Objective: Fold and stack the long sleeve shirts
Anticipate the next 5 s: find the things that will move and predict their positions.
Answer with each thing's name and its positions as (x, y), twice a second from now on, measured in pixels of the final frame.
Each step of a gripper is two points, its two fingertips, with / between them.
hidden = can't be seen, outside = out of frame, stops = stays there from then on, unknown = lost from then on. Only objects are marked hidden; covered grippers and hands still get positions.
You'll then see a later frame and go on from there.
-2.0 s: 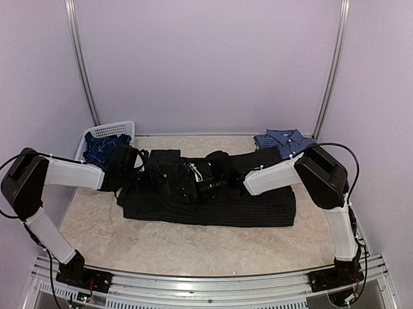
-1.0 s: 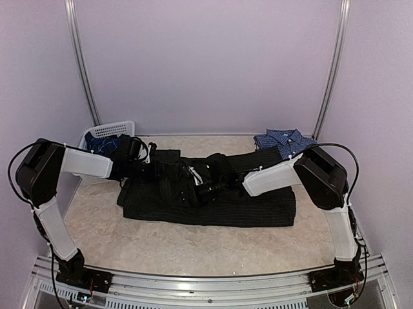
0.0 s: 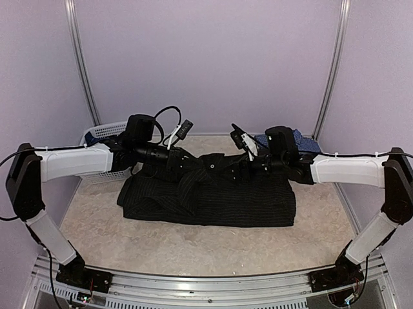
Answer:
robot's left gripper: (202, 166)/(202, 166) (210, 178)/(210, 178) (211, 182)/(211, 182) (193, 160)/(200, 163) (166, 165)/(179, 166) (157, 181)/(173, 184) (155, 180)/(171, 182) (153, 179)/(170, 182) (151, 179)/(168, 182) (158, 185)/(174, 189) (168, 187)/(181, 197)
robot's right gripper: (218, 174)/(230, 164) (220, 176)/(229, 161) (222, 180)/(222, 179) (233, 169)/(234, 169) (269, 166)/(269, 166) (266, 189)/(267, 189) (265, 186)/(266, 186) (267, 173)/(268, 173) (270, 177)/(270, 177) (264, 178)/(264, 178) (256, 165)/(256, 165)

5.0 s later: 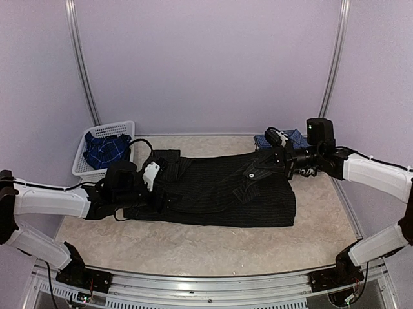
robot's left gripper: (168, 187)/(181, 197) (173, 190)/(186, 201) (176, 189)/(189, 200) (176, 186)/(190, 197) (174, 186)/(188, 197) (173, 186)/(188, 197) (173, 187)/(188, 198) (170, 186)/(185, 197) (160, 182)/(178, 194) (166, 188)/(181, 204) (165, 183)/(180, 199)
robot's right gripper: (255, 166)/(255, 166) (267, 192)/(268, 193) (276, 192)/(283, 198) (277, 202)/(284, 207) (275, 203)/(281, 207) (274, 208)/(279, 211) (273, 207)/(276, 209) (276, 202)/(276, 202) (276, 156)/(276, 156) (270, 139)/(270, 139) (256, 128)/(256, 128)

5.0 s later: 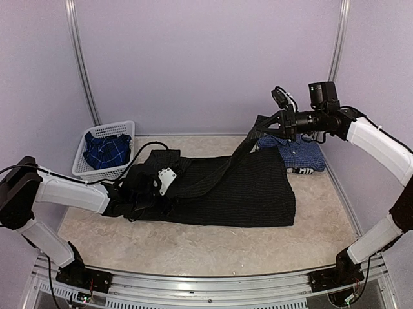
robot's left gripper: (166, 183)/(181, 199) (165, 182)/(177, 194) (165, 178)/(165, 178) (155, 174)/(155, 174) (152, 175)/(157, 179) (145, 173)/(153, 177) (141, 165)/(153, 169) (142, 166)/(155, 170) (143, 169)/(156, 173) (146, 169)/(159, 174) (147, 172)/(159, 177)
robot's right gripper: (257, 128)/(257, 128) (252, 120)/(252, 121) (248, 117)/(248, 117) (234, 111)/(234, 111) (227, 113)/(227, 113) (228, 116)/(228, 116) (222, 120)/(222, 120) (246, 184)/(246, 185) (258, 192)/(258, 192) (277, 210)/(277, 210) (283, 212)/(283, 212)

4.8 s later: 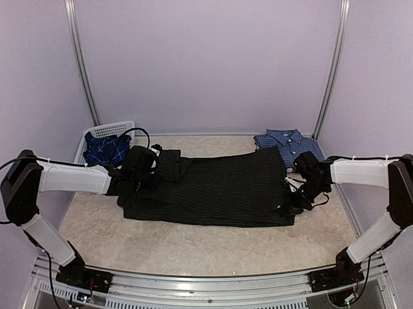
black pinstriped long sleeve shirt: (210, 189) (210, 189) (210, 189) (210, 189) (211, 191) (211, 196) (210, 215) (210, 218) stops
robot's left gripper: (147, 171)/(159, 177) (148, 174)/(160, 180) (152, 177)/(165, 183) (174, 189)/(187, 195) (176, 196)/(190, 202) (177, 204)/(192, 211) (168, 225)/(187, 235) (160, 181)/(184, 188) (153, 182)/(170, 184) (151, 184)/(168, 186) (156, 184)/(162, 184)
robot's right gripper: (281, 214)/(281, 214) (284, 209)/(284, 209) (285, 212)/(290, 212) (274, 194)/(285, 193) (264, 207)/(273, 206) (268, 214)/(277, 214) (279, 226)/(290, 227) (275, 176)/(288, 176) (271, 170)/(281, 170) (265, 168)/(274, 168) (264, 171)/(273, 171)

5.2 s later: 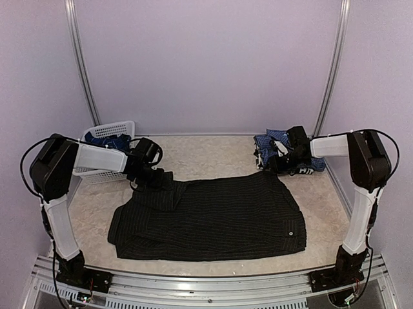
black pinstriped long sleeve shirt: (210, 219) (210, 219) (210, 218) (210, 219) (210, 220) (210, 220) (210, 220) (210, 219) (205, 214) stops
robot's left gripper: (158, 183)/(160, 183) (160, 179)/(160, 179) (161, 171)/(161, 171) (163, 190)/(163, 190) (159, 191)/(175, 196) (153, 199)/(169, 207) (157, 201)/(165, 205) (162, 196)/(162, 196) (154, 160)/(154, 160) (146, 148)/(146, 148) (149, 145)/(149, 145)
robot's right gripper: (264, 171)/(272, 171) (264, 172)/(273, 172) (264, 172)/(273, 172) (265, 173)/(273, 173) (265, 176)/(273, 177) (264, 177)/(273, 177) (264, 177)/(272, 178) (266, 173)/(275, 173) (270, 170)/(281, 169) (269, 172)/(278, 170) (269, 174)/(277, 172)

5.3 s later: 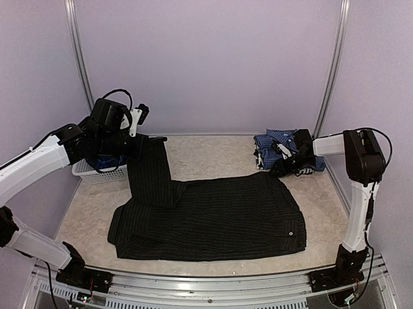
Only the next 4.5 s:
black pinstriped long sleeve shirt: (204, 212) (203, 210) (201, 207) (199, 207) (198, 209) (196, 212) (193, 212) stops
robot's left gripper: (150, 146)/(150, 146) (146, 138)/(146, 138) (131, 133)/(131, 133) (107, 136)/(107, 136) (101, 152)/(101, 152) (97, 154)/(97, 154) (86, 156)/(86, 156) (83, 145)/(83, 145) (92, 142)/(92, 142) (93, 141)/(93, 141)
robot's right gripper: (270, 174)/(275, 173) (274, 171)/(274, 171) (277, 163)/(277, 163) (282, 174)/(282, 174) (285, 179)/(285, 179) (286, 186)/(286, 186) (289, 196)/(290, 196) (291, 200)/(291, 200) (291, 209)/(292, 209) (289, 208)/(298, 209)

